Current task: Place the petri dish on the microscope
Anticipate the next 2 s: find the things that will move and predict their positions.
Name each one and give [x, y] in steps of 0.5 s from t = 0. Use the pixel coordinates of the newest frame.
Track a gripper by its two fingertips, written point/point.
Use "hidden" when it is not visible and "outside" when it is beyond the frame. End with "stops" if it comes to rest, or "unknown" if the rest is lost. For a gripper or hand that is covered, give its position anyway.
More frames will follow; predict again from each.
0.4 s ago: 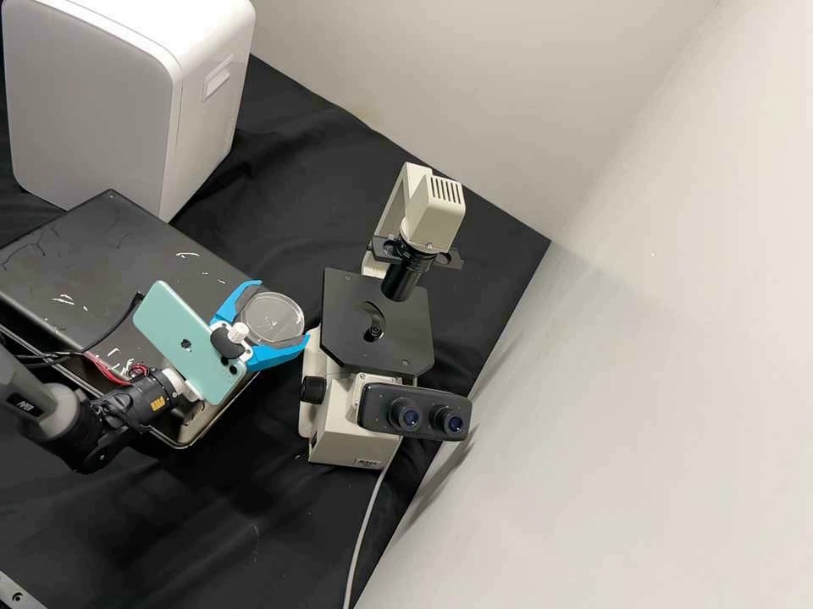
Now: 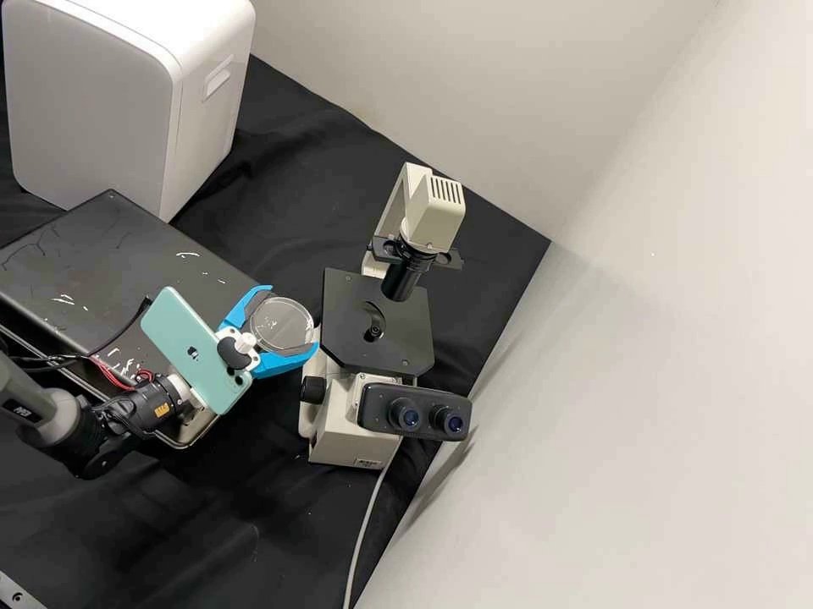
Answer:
clear petri dish: [282, 326] [306, 311] [330, 316] [355, 320] [373, 324]
blue robot gripper: [272, 287]/[319, 343] [297, 273]/[342, 329] [323, 278]/[365, 333] [349, 283]/[388, 338] [368, 287]/[405, 341]

